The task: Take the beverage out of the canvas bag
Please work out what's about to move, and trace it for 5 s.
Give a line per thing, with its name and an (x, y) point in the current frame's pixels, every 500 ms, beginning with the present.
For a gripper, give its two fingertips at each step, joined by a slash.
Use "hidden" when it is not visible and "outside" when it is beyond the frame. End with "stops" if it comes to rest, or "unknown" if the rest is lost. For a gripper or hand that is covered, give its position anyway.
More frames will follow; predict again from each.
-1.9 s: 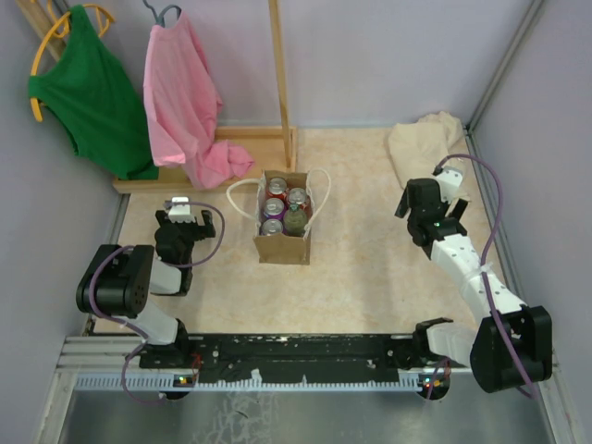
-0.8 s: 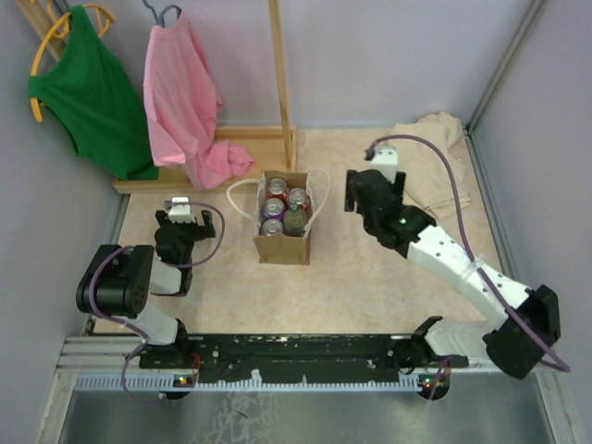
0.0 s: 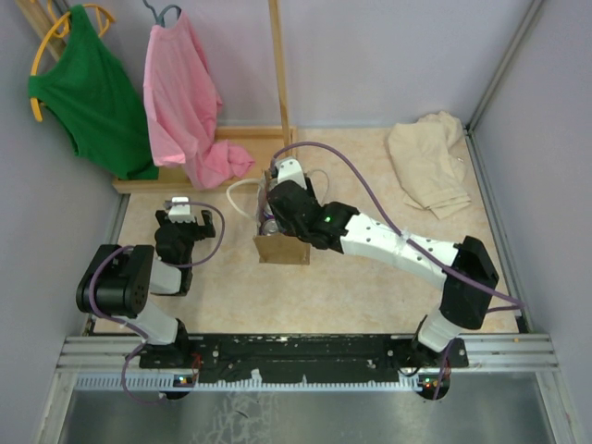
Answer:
purple soda can: (272, 235) hidden hidden hidden hidden hidden hidden hidden hidden hidden (397, 171)
robot's right gripper: (283, 213)/(300, 206) (273, 233)/(290, 225) (267, 244)/(294, 231) (264, 242)/(287, 230) (254, 239)/(277, 228) (258, 237)/(277, 228) (266, 245)/(284, 234) (266, 241)/(283, 227) (263, 227)/(280, 212) (280, 177)/(302, 164) (383, 133)/(408, 132)

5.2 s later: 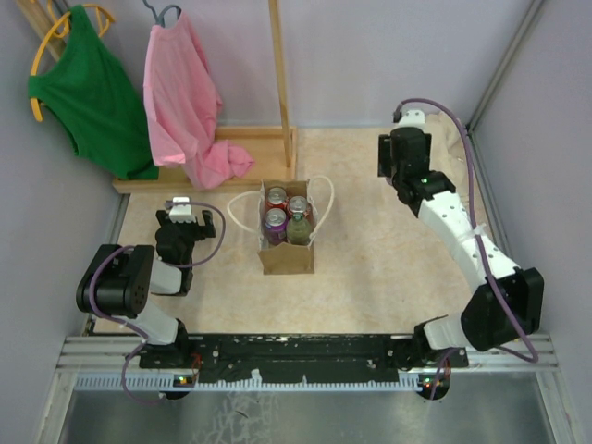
purple soda can: (397, 171) (379, 197) (375, 203) stops
robot's right gripper: (388, 160)/(411, 159) (372, 187)/(393, 186) (368, 195)/(388, 195) (367, 196)/(387, 196) (367, 192)/(398, 194) (349, 145)/(376, 143) (290, 198)/(313, 184) (282, 215)/(302, 201) (283, 226)/(306, 211) (286, 239)/(307, 224) (288, 237)/(306, 225)

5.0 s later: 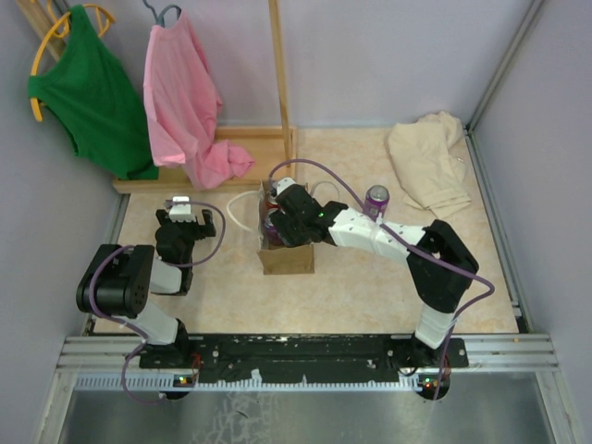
clear glass bottle: hidden hidden hidden (298, 216) hidden hidden hidden hidden (343, 207) stops
robot's right gripper: (288, 237)/(306, 225) (288, 237)/(306, 225) (290, 237)/(307, 225) (286, 214)/(305, 200) (288, 187)/(308, 172) (326, 133)/(353, 123) (358, 154)/(382, 148) (337, 181)/(358, 173) (334, 200)/(354, 193) (332, 207)/(351, 201) (327, 203)/(353, 195)

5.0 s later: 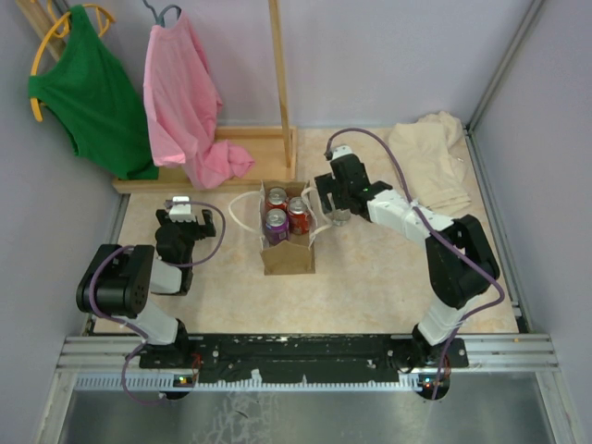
robot's right gripper: (328, 202)/(354, 194) (339, 161)/(367, 156) (285, 177)/(309, 164) (268, 213)/(292, 193) (266, 234)/(288, 212) (265, 238)/(286, 217) (264, 238)/(285, 218) (270, 233)/(284, 220) (271, 235)/(286, 221) (265, 206)/(283, 192) (303, 168)/(327, 155)

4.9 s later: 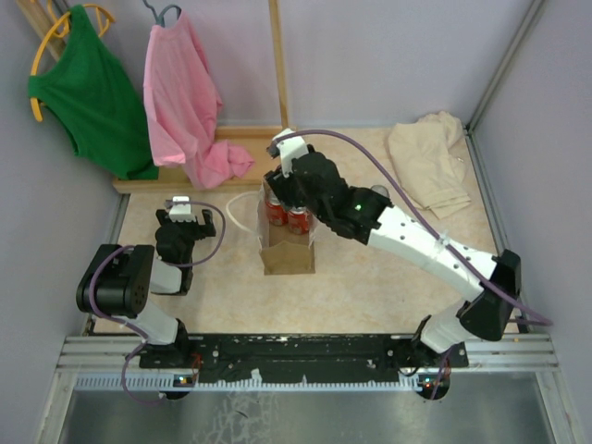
robot's right gripper: (279, 186)/(299, 172) (367, 150)/(395, 145) (388, 219)/(412, 217) (375, 231)/(397, 231) (373, 233)/(394, 233) (369, 236)/(395, 236) (368, 225)/(400, 226) (339, 165)/(373, 160) (282, 199)/(308, 179) (275, 213)/(298, 191) (276, 214)/(298, 193)

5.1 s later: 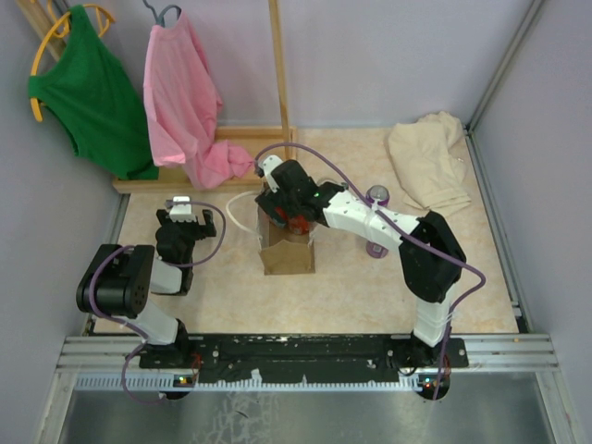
red cola can: (299, 216) (299, 216) (299, 215) (294, 210) hidden hidden hidden (352, 234) (349, 238) stops
robot's right gripper: (277, 214)/(299, 193) (282, 220)/(304, 201) (288, 217)/(304, 205) (287, 220)/(302, 206) (270, 187)/(289, 172) (297, 154)/(322, 141) (361, 164)/(389, 159) (344, 221)/(367, 214) (334, 231)/(354, 223) (338, 233)/(359, 226) (334, 235)/(361, 226)

